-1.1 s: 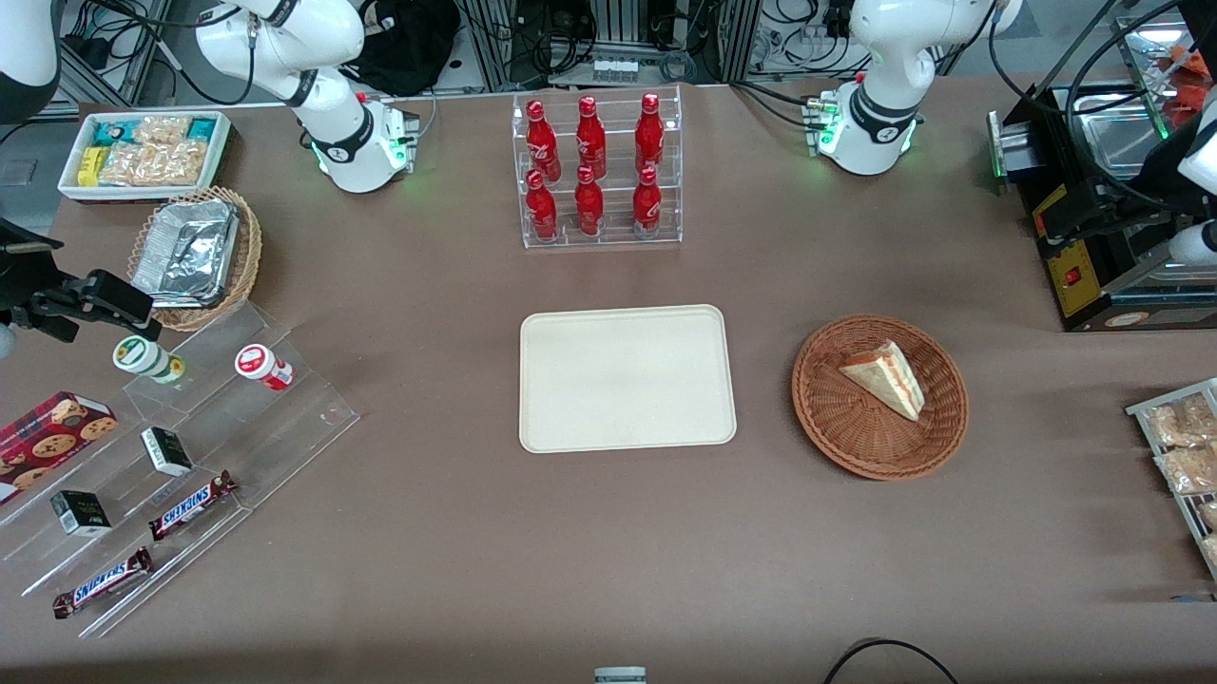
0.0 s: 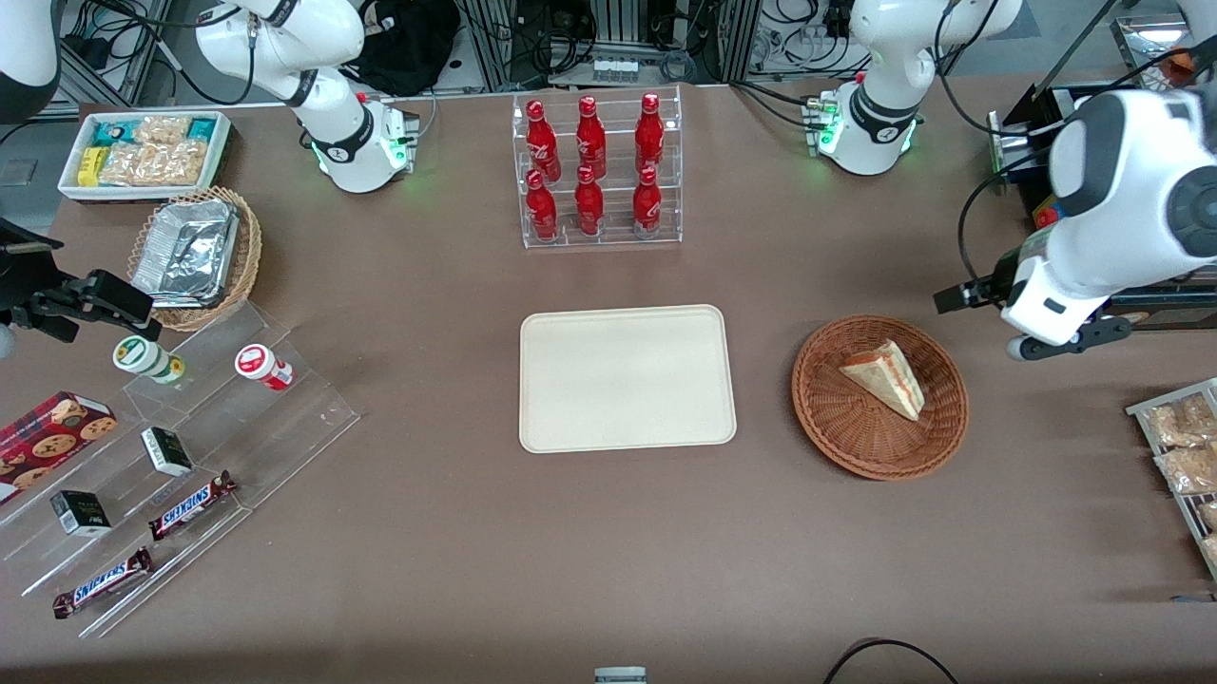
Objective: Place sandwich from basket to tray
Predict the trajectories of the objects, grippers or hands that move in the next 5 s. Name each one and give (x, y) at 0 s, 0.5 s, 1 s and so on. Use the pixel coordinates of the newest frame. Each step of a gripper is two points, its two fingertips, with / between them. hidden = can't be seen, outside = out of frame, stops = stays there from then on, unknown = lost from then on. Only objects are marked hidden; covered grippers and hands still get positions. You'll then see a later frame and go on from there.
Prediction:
triangular sandwich: (886, 378) (886, 378) (886, 378) (886, 378) (886, 378) (886, 378) (832, 379) (779, 381) (725, 382) (621, 384) (610, 385)
gripper: (943, 305)/(1003, 289) (919, 357)/(952, 317) (899, 363)/(928, 322) (883, 378)/(911, 337) (875, 379)/(902, 339) (868, 382)/(893, 346) (882, 378)/(889, 368) (886, 363)/(893, 356) (707, 339)/(716, 336) (613, 346)/(622, 344) (606, 350)/(615, 349)

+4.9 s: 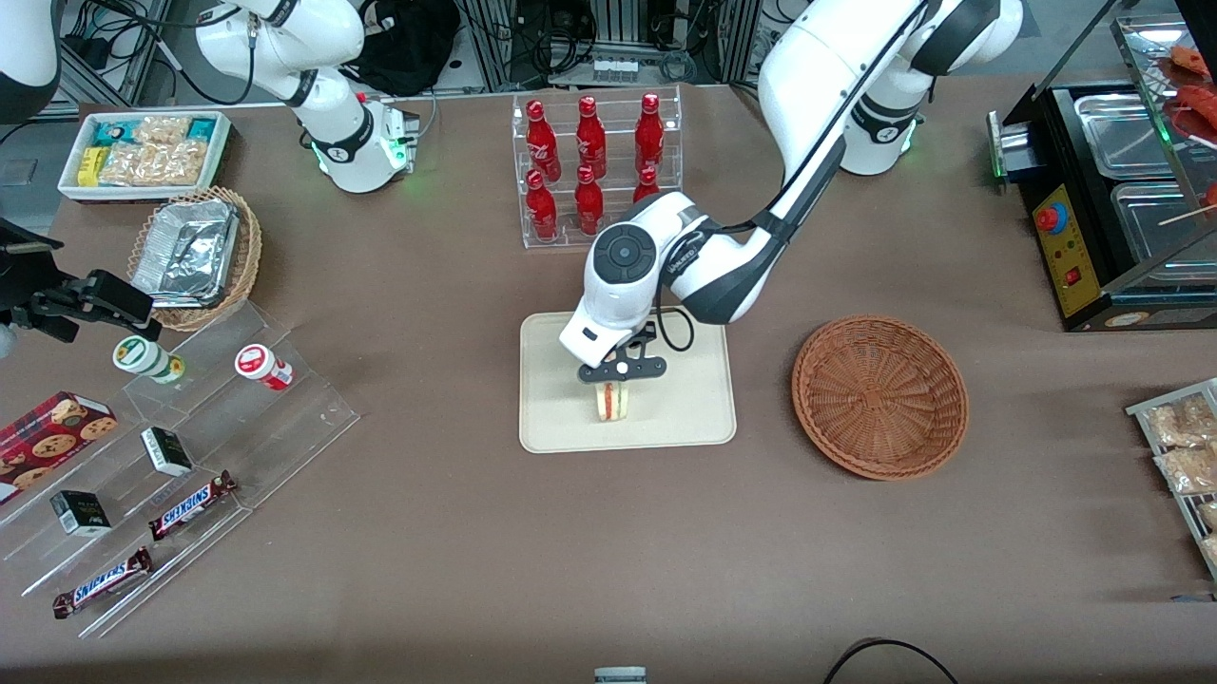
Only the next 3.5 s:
gripper: (607, 352)/(616, 351) (610, 351)/(618, 350) (619, 353)/(629, 352) (600, 359)/(643, 353) (645, 324)/(705, 301) (849, 260)/(915, 220) (1009, 195)/(1092, 167) (1016, 229)/(1099, 211)

